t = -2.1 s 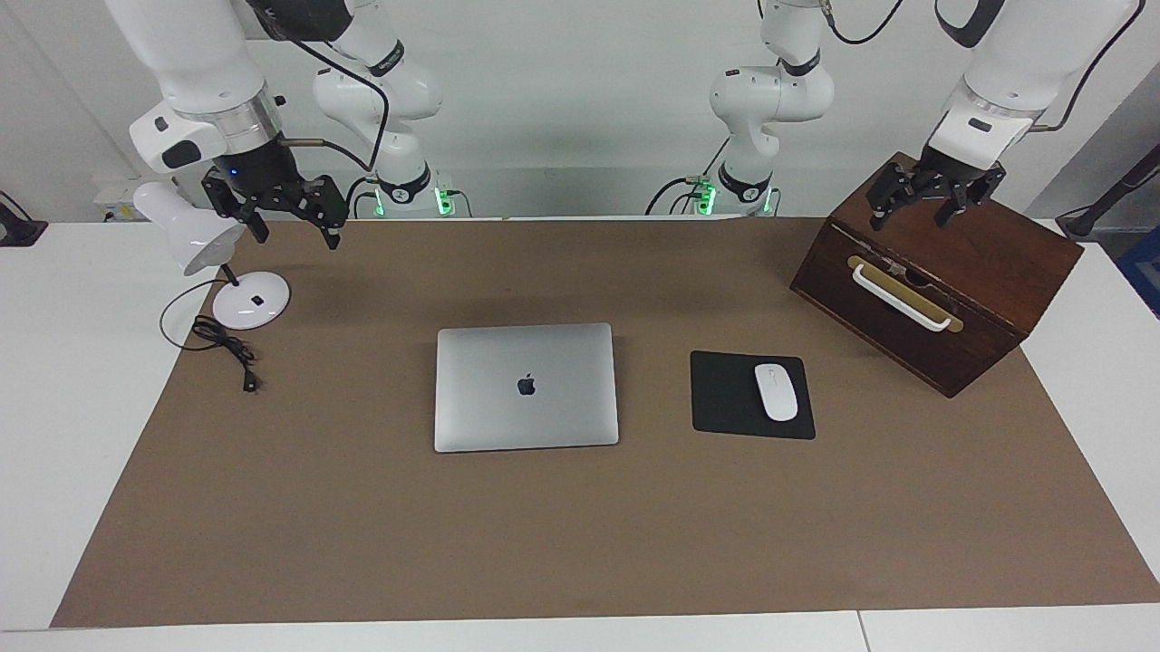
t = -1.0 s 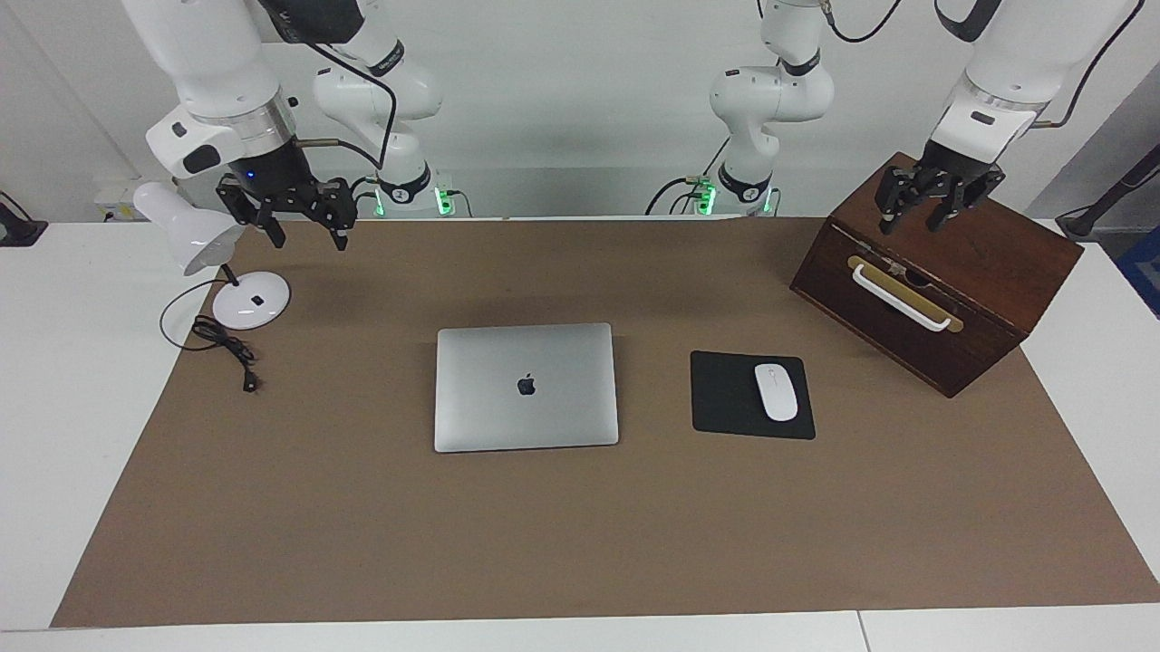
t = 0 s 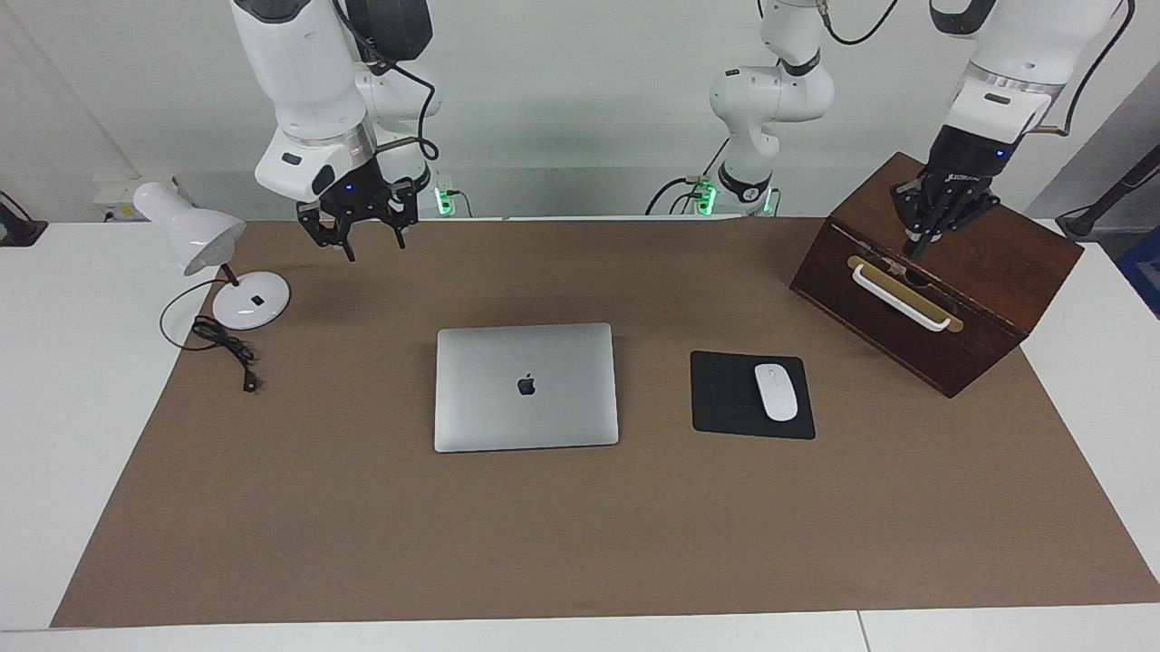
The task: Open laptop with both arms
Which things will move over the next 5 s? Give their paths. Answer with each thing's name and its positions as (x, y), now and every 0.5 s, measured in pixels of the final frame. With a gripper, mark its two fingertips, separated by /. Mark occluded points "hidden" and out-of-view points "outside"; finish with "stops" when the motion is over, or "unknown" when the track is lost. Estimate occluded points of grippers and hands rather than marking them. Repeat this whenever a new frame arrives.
robot's left gripper: (913, 252)/(914, 252) (860, 288)/(860, 288) (774, 281)/(774, 281) (720, 265)/(720, 265) (670, 263)/(671, 264) (646, 265)/(646, 265) (631, 272)/(631, 272) (614, 283)/(614, 283) (599, 281)/(600, 281) (595, 286)/(595, 286) (590, 291)/(590, 292)
robot's right gripper: (353, 257)/(399, 245) (356, 258)/(396, 246) (376, 265)/(413, 250) (413, 275)/(445, 254) (436, 293)/(461, 273) (449, 308)/(471, 288) (462, 317)/(482, 296) (472, 325)/(491, 304) (479, 340)/(497, 318) stops

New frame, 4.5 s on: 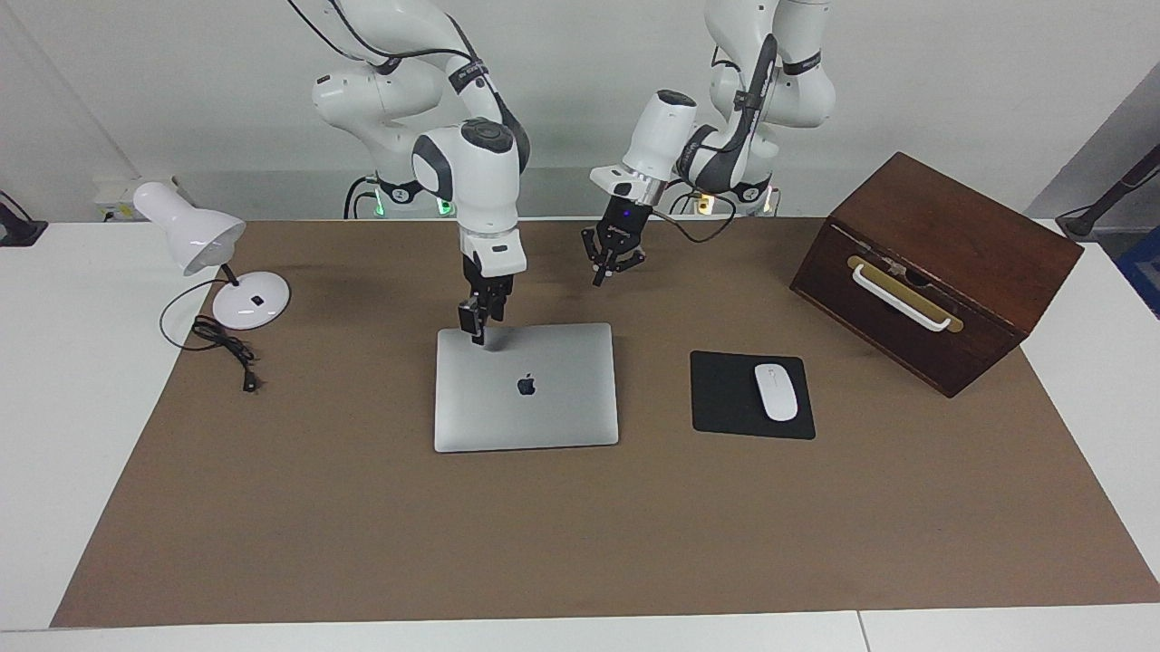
robot's left gripper: (595, 285)/(596, 286) (590, 291)/(591, 291) (586, 301)/(586, 301) (586, 313)/(587, 313) (587, 325)/(587, 325) (591, 338)/(591, 339) (595, 347)/(595, 348) (596, 353)/(597, 354) stops

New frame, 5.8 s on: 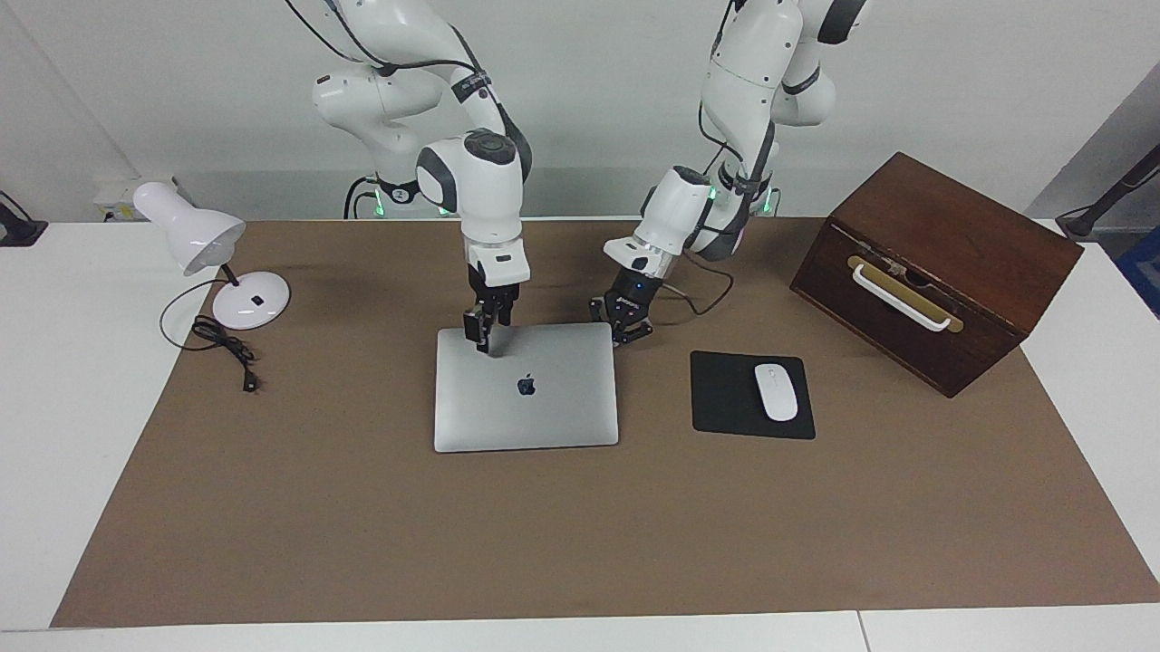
robot's right gripper: (484, 351)/(504, 327) (484, 346)/(505, 322) (484, 349)/(505, 324) (485, 349)/(505, 325) (486, 358)/(506, 334) (485, 359)/(506, 335) (485, 361)/(506, 336) (485, 363)/(506, 338) (483, 366)/(505, 342) (484, 373)/(507, 348) (482, 377)/(506, 352)

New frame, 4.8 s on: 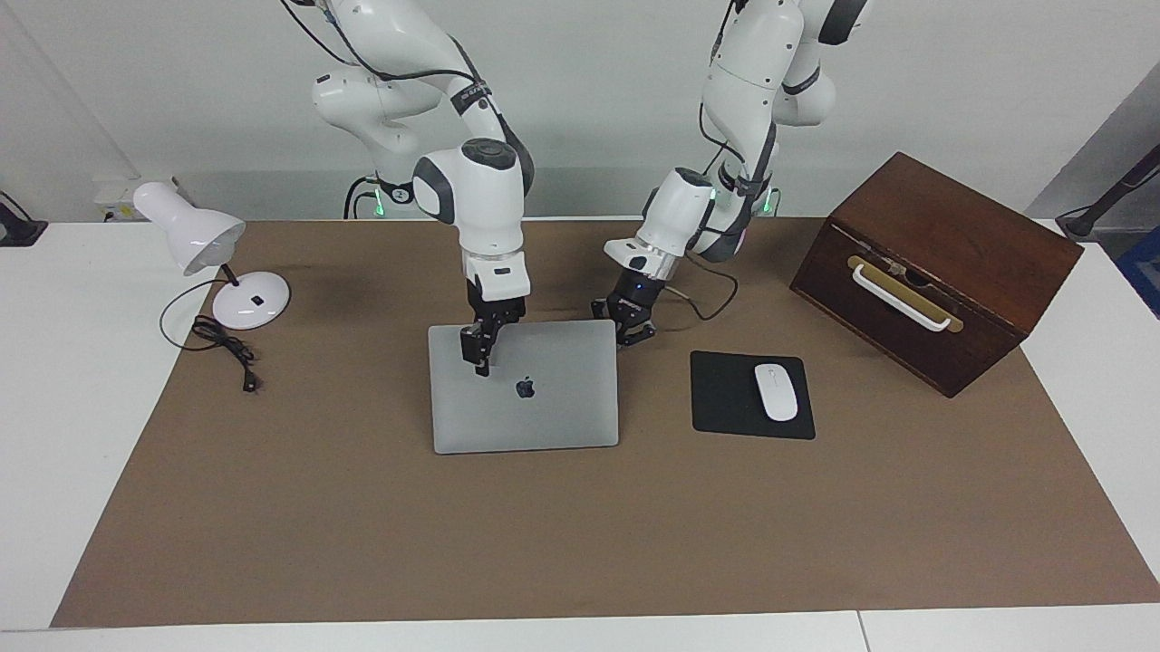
robot's right gripper: (483, 375)/(506, 350) (482, 378)/(505, 354) (477, 383)/(503, 358) (471, 386)/(499, 361) (464, 393)/(492, 368) (457, 400)/(487, 375) (448, 412)/(480, 387) (445, 421)/(477, 395) (444, 425)/(477, 399) (445, 423)/(478, 396) (441, 409)/(474, 382)

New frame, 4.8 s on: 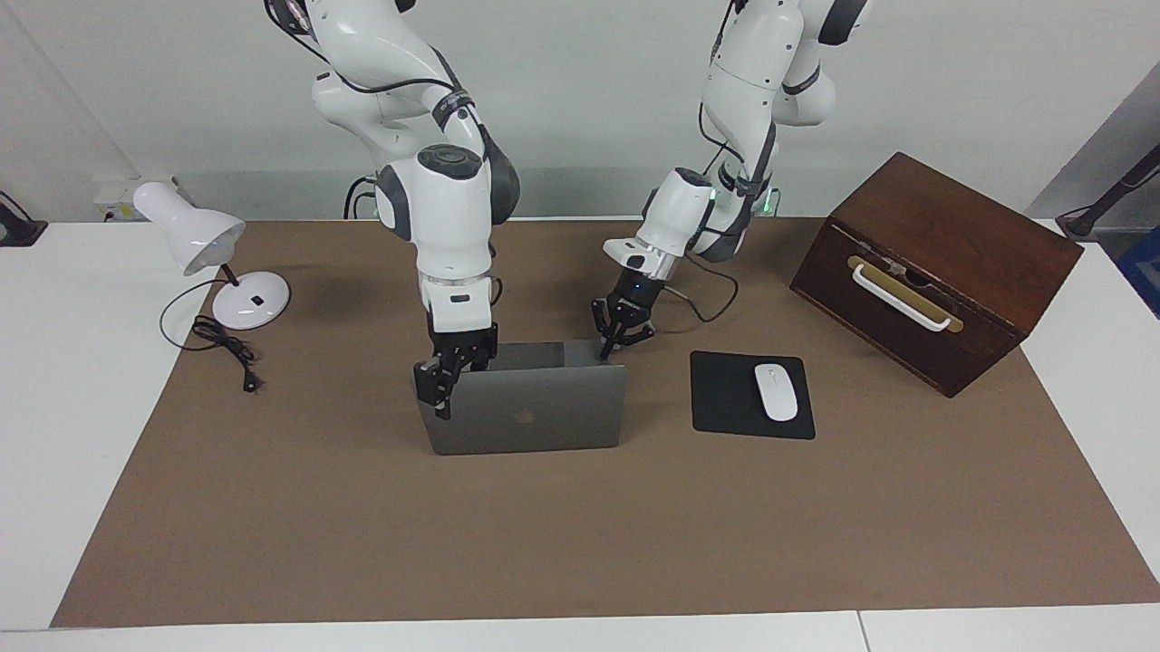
robot's left gripper: (603, 359)/(604, 359) (603, 359)/(604, 359) (605, 365)/(606, 366) (612, 373)/(612, 373) (620, 369)/(621, 369) (624, 344)/(624, 344) (649, 330)/(649, 330) (713, 305)/(713, 305) (786, 280)/(786, 280) (850, 263)/(851, 263) (906, 250)/(907, 250)
robot's right gripper: (444, 417)/(476, 390) (440, 385)/(475, 358) (439, 343)/(480, 314) (421, 299)/(472, 271) (380, 245)/(438, 225) (339, 218)/(402, 205) (301, 247)/(365, 239) (302, 252)/(366, 244) stops

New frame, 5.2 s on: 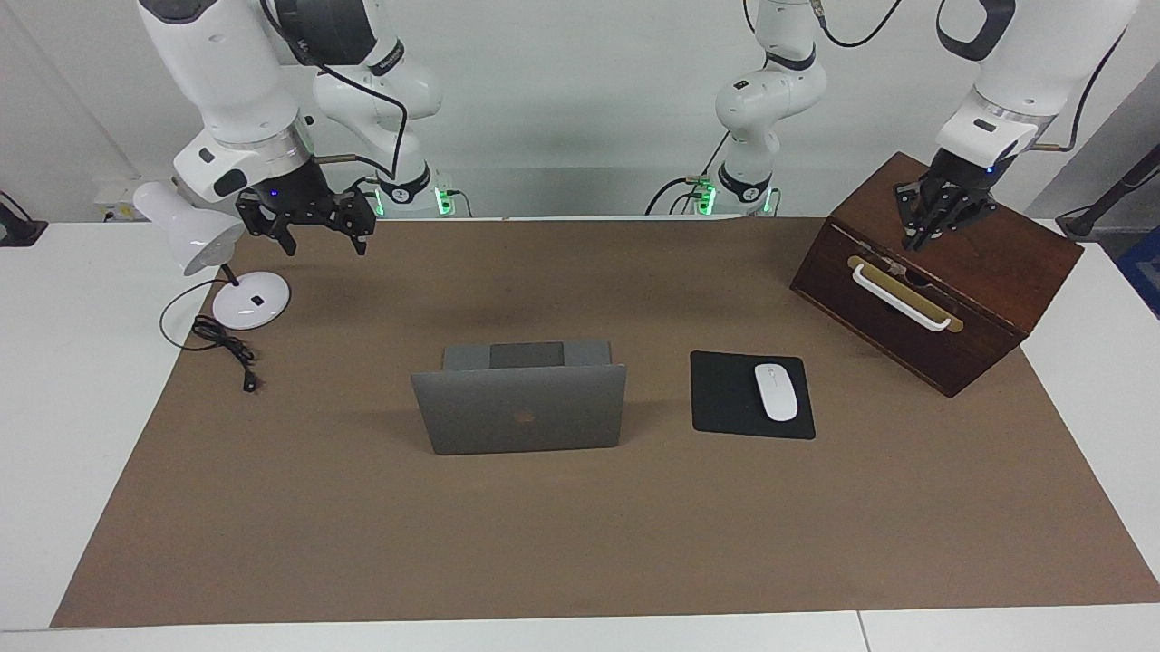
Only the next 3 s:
robot's left gripper: (910, 245)/(917, 245) (878, 232)/(937, 231) (893, 225)/(954, 225) (881, 239)/(941, 240) (879, 251)/(939, 252) stops

